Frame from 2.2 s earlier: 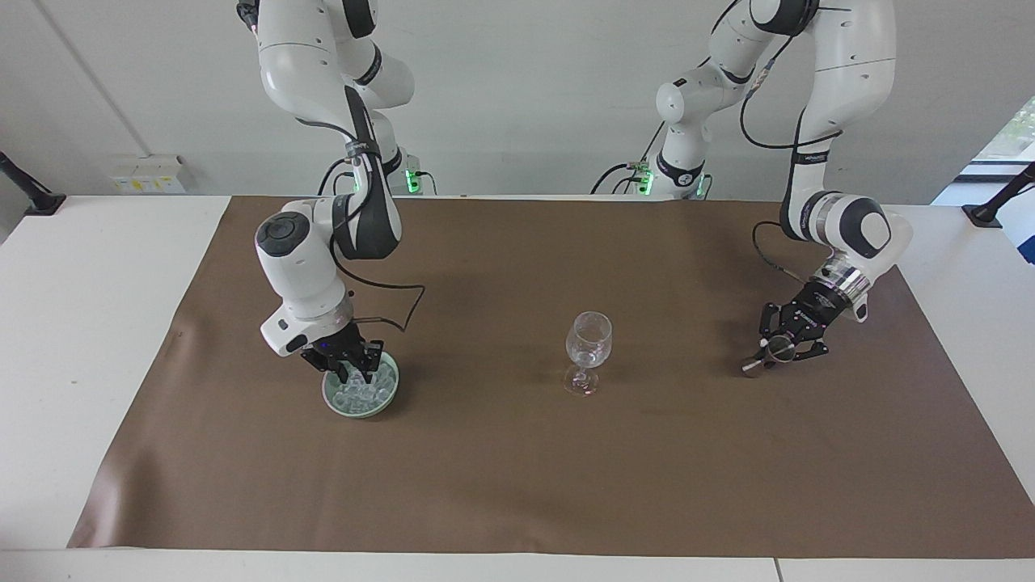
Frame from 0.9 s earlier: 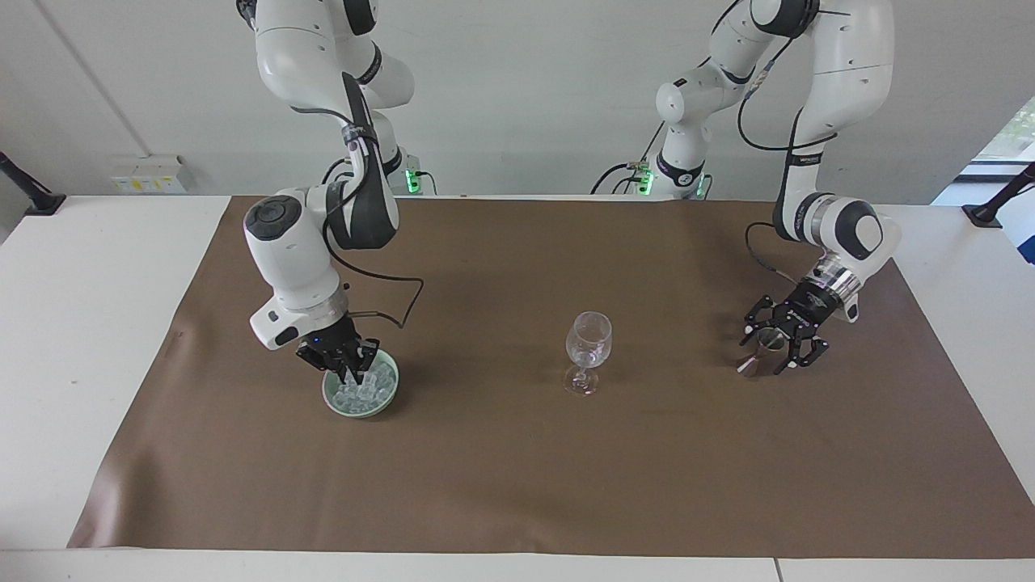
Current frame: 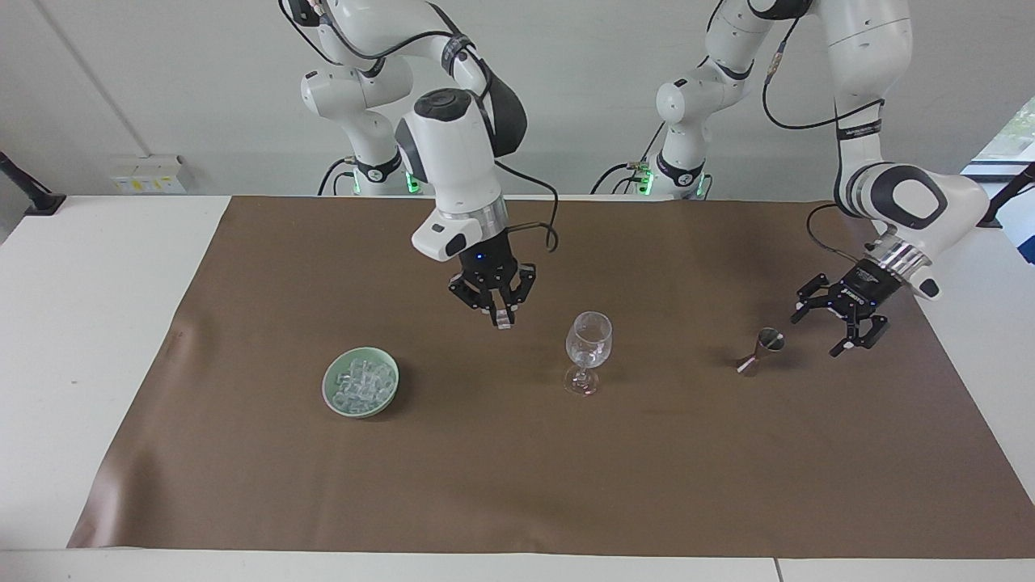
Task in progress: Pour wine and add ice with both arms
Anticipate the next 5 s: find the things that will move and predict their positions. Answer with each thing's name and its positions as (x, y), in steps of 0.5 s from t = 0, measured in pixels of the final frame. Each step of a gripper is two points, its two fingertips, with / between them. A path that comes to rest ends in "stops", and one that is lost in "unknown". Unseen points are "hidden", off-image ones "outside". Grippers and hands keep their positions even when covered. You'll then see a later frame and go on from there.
clear ice cube: (503, 320) (545, 292) (571, 279) (585, 281) (586, 303) (590, 308) (593, 323) (590, 345) stops
robot's left gripper: (832, 355)/(794, 325) (886, 337)/(855, 308) (902, 322)/(886, 295) (896, 302)/(906, 284) (850, 275)/(888, 266) (811, 240)/(865, 238) (789, 218)/(845, 221) (779, 223)/(836, 227) (781, 223)/(837, 226) (788, 213)/(845, 215) (785, 216)/(842, 218)
robot's right gripper: (497, 323)/(510, 321) (540, 296)/(553, 294) (576, 277)/(590, 273) (577, 284)/(590, 280) (580, 309)/(592, 305) (584, 315)/(596, 311) (588, 327)/(601, 323) (585, 327)/(603, 321) (585, 327)/(604, 321) (571, 320)/(594, 312) (413, 320)/(464, 315)

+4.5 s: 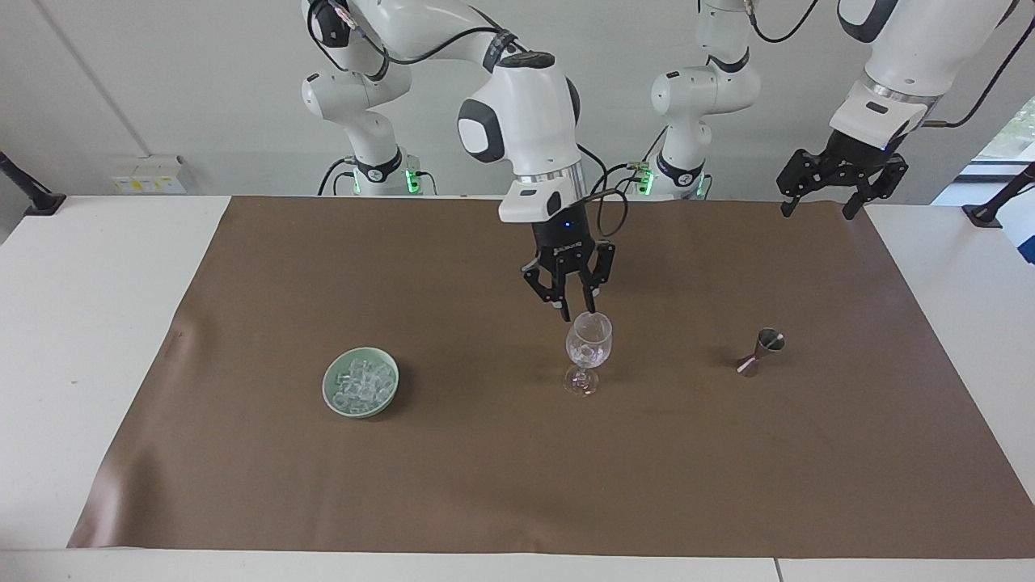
robot's left gripper: (788, 213)/(846, 215) (785, 216)/(842, 218) (781, 219)/(837, 222) (781, 216)/(838, 218) (781, 214)/(839, 217) (783, 214)/(840, 217) (773, 236)/(826, 239) (776, 226)/(831, 229) (780, 220)/(835, 223) (782, 215)/(838, 217) (784, 213)/(840, 216)
robot's right gripper: (567, 319)/(590, 312) (405, 319)/(458, 315) (276, 278)/(334, 282) (230, 271)/(286, 272) (227, 271)/(283, 271) (225, 269)/(281, 270) (225, 264)/(282, 265) (221, 232)/(279, 232) (217, 226)/(276, 227) (193, 193)/(253, 195) (195, 192)/(255, 193)

